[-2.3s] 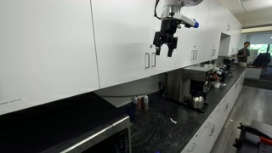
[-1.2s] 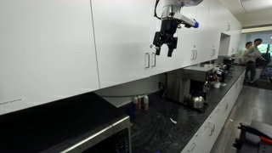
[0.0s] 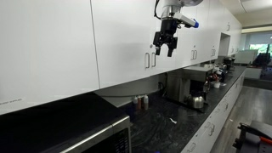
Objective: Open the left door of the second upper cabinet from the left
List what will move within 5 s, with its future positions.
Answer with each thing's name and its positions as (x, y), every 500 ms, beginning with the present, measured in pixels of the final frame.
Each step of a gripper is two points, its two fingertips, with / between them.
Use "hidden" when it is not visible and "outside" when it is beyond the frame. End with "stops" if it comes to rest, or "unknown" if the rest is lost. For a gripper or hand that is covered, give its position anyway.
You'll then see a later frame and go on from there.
gripper: (169, 57)/(158, 56) (169, 57)/(158, 56) (169, 57)/(158, 56) (169, 57)/(158, 56) (169, 57)/(158, 56) (169, 57)/(158, 56) (169, 57)/(158, 56) (167, 58)/(157, 57) (161, 61)/(151, 61) (157, 61)/(148, 61) (157, 59)/(147, 59)

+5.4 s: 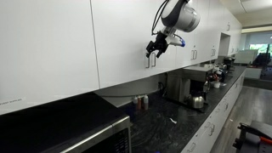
gripper: (157, 57)/(148, 57) (157, 57)/(148, 58) (156, 57)/(147, 57) (154, 58)/(146, 59) (152, 58)/(145, 59) (152, 57)/(145, 59) (151, 58)/(146, 59) (149, 59)/(148, 59) (149, 59)/(148, 59) (150, 59)/(149, 59) (153, 59)/(152, 59)

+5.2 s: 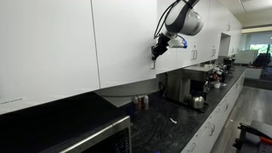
white cabinet door with metal handle: (126, 40) (127, 40) (129, 41) (132, 41) (134, 42) stops
gripper: (154, 59)/(153, 59) (156, 60)/(155, 60) (159, 60)/(158, 60) (163, 61)/(162, 61) (166, 62)/(165, 62) (168, 62)/(166, 63) (173, 60)/(168, 62) (180, 52)/(171, 55) (188, 51)/(179, 53) (197, 49)/(188, 49) (207, 44)/(197, 42)

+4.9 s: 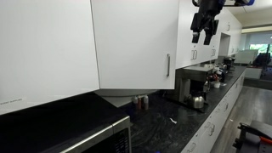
white cabinet door with metal handle: (136, 43) (136, 43) (136, 43) (136, 43) (136, 43) (136, 43) (136, 43) (136, 44) (136, 46) (134, 48) (128, 51)
gripper: (205, 45)/(195, 43) (213, 41)/(203, 37) (201, 43)/(190, 35) (174, 41)/(168, 30) (163, 45)/(159, 31) (156, 46)/(151, 30) (157, 48)/(152, 31) (160, 50)/(155, 32) (162, 54)/(155, 35) (166, 59)/(159, 44) (178, 60)/(171, 52)

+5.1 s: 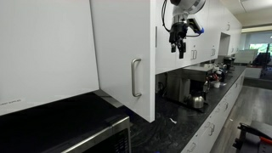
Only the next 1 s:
white cabinet door with metal handle: (126, 51) (119, 53) (116, 54)
gripper: (181, 59)/(174, 53) (186, 53)/(183, 53) (185, 48)/(179, 49)

